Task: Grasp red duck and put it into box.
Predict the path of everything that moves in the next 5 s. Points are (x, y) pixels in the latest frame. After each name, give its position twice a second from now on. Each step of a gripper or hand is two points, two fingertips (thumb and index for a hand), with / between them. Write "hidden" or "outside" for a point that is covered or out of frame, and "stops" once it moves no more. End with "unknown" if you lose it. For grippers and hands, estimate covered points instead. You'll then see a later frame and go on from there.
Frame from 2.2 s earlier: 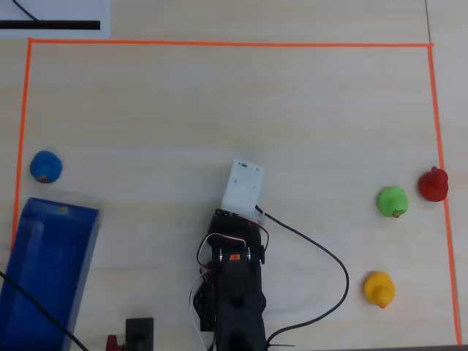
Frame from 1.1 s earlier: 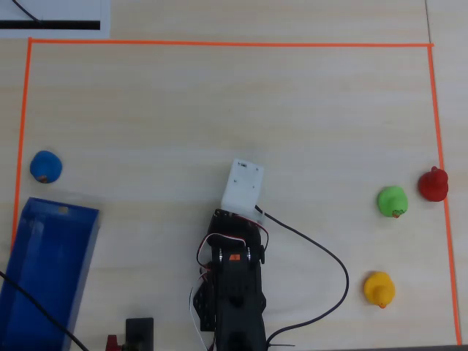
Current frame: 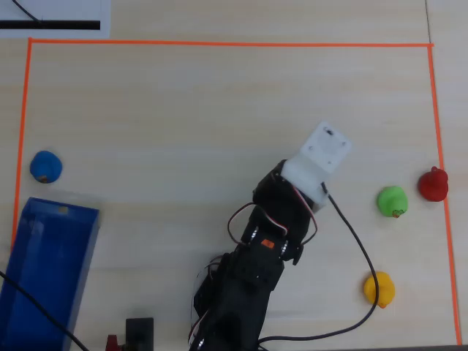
human hand: outside outside outside outside outside (2, 275)/(5, 255) (16, 269)/(10, 251) (25, 267)/(14, 250) (30, 267)/(19, 252) (32, 266)/(21, 251) (32, 262)/(21, 247)
gripper: (300, 167)/(300, 167) (408, 191)/(397, 170) outside/(458, 158) outside/(467, 155) outside outside outside outside/(461, 158) (466, 197)/(447, 164) (458, 200)/(439, 169) (453, 202)/(432, 171)

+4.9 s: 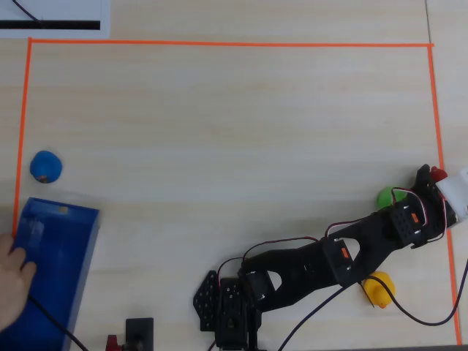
red duck: (434, 184) (433, 181) (439, 162) (450, 132) (298, 122) (187, 168) (123, 205) (77, 233) (54, 248) (55, 241) (56, 245)
human hand: (32, 264)/(21, 249) (31, 252)/(20, 238) outside outside outside outside outside outside outside outside outside
gripper: (454, 201)/(434, 171) (446, 199)/(429, 175) (440, 188)/(437, 184) (453, 144)/(451, 139) (292, 128)/(288, 124) (191, 183)/(185, 181) (129, 217)/(123, 215) (90, 239)/(83, 239) (48, 258)/(41, 260) (62, 238)/(54, 240) (82, 209)/(55, 214)

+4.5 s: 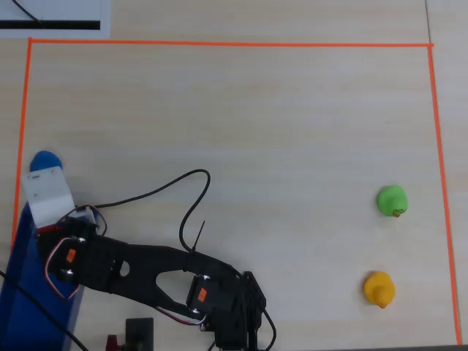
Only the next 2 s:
gripper: (62, 238)/(54, 240) (82, 209)/(55, 214) (176, 109)/(176, 109) (214, 157)/(214, 157) (223, 213)/(223, 213)

